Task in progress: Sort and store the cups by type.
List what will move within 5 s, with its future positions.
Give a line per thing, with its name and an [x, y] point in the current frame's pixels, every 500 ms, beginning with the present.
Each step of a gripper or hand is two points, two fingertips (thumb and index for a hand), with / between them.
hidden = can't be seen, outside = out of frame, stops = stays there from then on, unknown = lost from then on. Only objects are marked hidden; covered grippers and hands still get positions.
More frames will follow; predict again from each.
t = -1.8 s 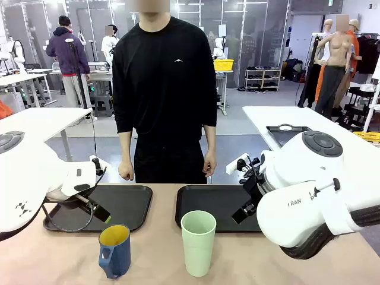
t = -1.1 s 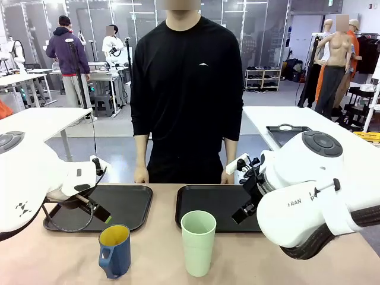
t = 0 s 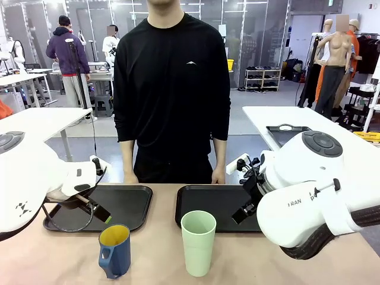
hand on the right: [213, 184]/[217, 188] [211, 184]/[216, 188] [210, 184]/[215, 188] [210, 183]/[214, 188] [211, 183]/[216, 186] [211, 183]/[216, 186] [210, 183]/[215, 186] [210, 183]/[215, 186] [209, 183]/[214, 187] [208, 183]/[212, 187] [195, 149]/[202, 157]
robot's left gripper: [108, 220]/[89, 206] [110, 219]/[91, 205] [111, 190]/[89, 177] [109, 178]/[84, 164] [109, 181]/[84, 166] [91, 178]/[67, 165] [65, 190]/[42, 181] [60, 205]/[38, 198] stops
robot's right gripper: [256, 205]/[237, 219] [260, 202]/[239, 217] [268, 159]/[243, 177] [270, 144]/[243, 163] [271, 147]/[244, 167] [285, 153]/[258, 173] [306, 174]/[280, 188] [308, 193]/[284, 204] stops

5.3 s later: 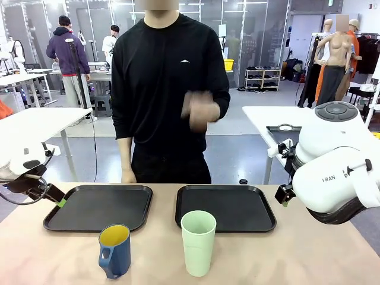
hand on the left: [135, 183]/[131, 187] [126, 183]/[122, 186] [125, 183]/[121, 187] [131, 183]/[127, 188] [133, 184]/[129, 188] stops
hand on the right: [183, 115]/[194, 128] [180, 155]/[194, 180] [180, 159]/[194, 183] [182, 163]/[194, 189] stops
robot's right gripper: [309, 192]/[284, 203] [309, 192]/[284, 203] [309, 192]/[284, 203] [309, 192]/[284, 203] [313, 194]/[290, 207] [323, 193]/[305, 210] [323, 194]/[304, 210] [309, 198]/[291, 212] [291, 192]/[280, 208] [293, 196]/[283, 212] [303, 197]/[298, 217]

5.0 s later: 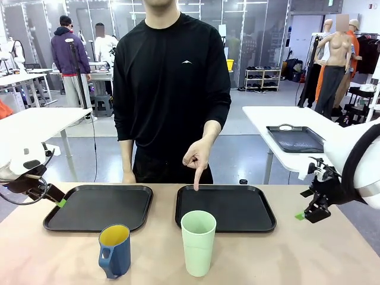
robot's right gripper: [303, 197]/[298, 217] [299, 201]/[301, 225] [294, 211]/[300, 235] [284, 216]/[293, 240] [276, 219]/[287, 243] [273, 223]/[284, 246] [255, 231]/[267, 256] [234, 216]/[244, 241] [220, 221]/[230, 247] [212, 229]/[220, 254] [202, 231]/[208, 255]

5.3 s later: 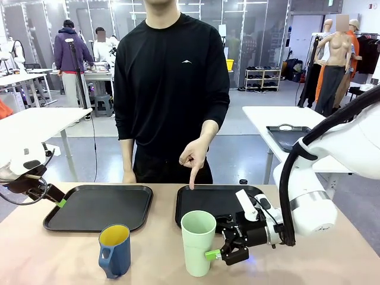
hand on the left: [135, 183]/[131, 188] [135, 183]/[131, 188] [135, 183]/[131, 188] [135, 183]/[131, 188] [135, 185]/[131, 189] [135, 184]/[131, 188] [134, 184]/[130, 188] [132, 165]/[127, 168] [119, 72]/[114, 70] [117, 136]/[113, 153] [115, 158]/[111, 180]
hand on the right: [181, 163]/[192, 189] [182, 163]/[192, 189] [182, 163]/[192, 189] [181, 163]/[182, 179] [214, 183]/[218, 183] [207, 183]/[212, 185] [204, 183]/[209, 186] [203, 183]/[208, 187] [201, 183]/[206, 187] [200, 180]/[203, 183] [202, 176]/[203, 180]
robot's right gripper: [198, 232]/[204, 255] [191, 234]/[197, 257] [187, 236]/[191, 256] [185, 238]/[191, 258] [185, 238]/[191, 262] stops

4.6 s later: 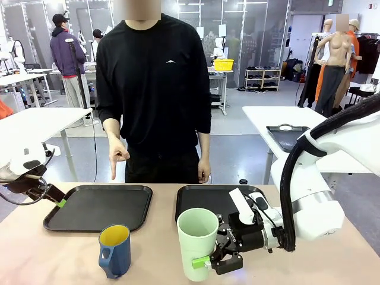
light green cup: [198, 244] [198, 244] [197, 241] [183, 226] [154, 196] [127, 183] [115, 179] [115, 182] [116, 187] [117, 190] [118, 189]
hand on the left: [118, 157]/[113, 179] [114, 158]/[110, 180] [118, 160]/[113, 182] [123, 162]/[117, 184] [124, 163]/[117, 184] [125, 162]/[118, 184] [124, 162]/[118, 183] [124, 162]/[118, 181] [125, 162]/[118, 180] [126, 165]/[120, 180] [129, 174]/[123, 180]
hand on the right: [200, 179]/[202, 182] [202, 176]/[204, 180] [200, 180]/[203, 184] [202, 182]/[206, 186] stops
robot's right gripper: [185, 237]/[191, 262] [185, 237]/[191, 262] [185, 237]/[191, 262] [176, 217]/[180, 240] [146, 191]/[148, 209] [122, 178]/[121, 193] [110, 175]/[106, 189] [111, 179]/[106, 192] [115, 186]/[109, 199] [117, 186]/[110, 199] [119, 185]/[112, 199]

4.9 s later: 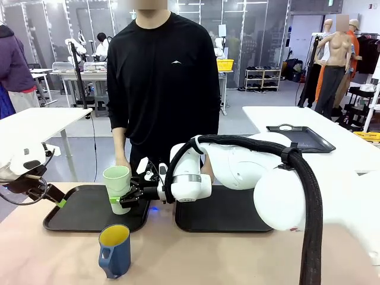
hand on the left: [129, 173]/[123, 180] [128, 176]/[125, 182] [129, 178]/[125, 183] [129, 178]/[125, 183] [129, 178]/[125, 183] [129, 178]/[125, 183] [129, 178]/[125, 183] [129, 178]/[125, 183] [129, 178]/[125, 183] [119, 110]/[111, 111] [114, 120]/[109, 138]
robot's right gripper: [118, 186]/[111, 199] [124, 185]/[117, 198] [132, 186]/[125, 199] [143, 187]/[137, 200] [148, 186]/[142, 199] [147, 187]/[141, 200] [147, 187]/[141, 200] [172, 184]/[165, 201] [211, 196]/[204, 217] [210, 194]/[203, 214] [233, 211]/[230, 235]

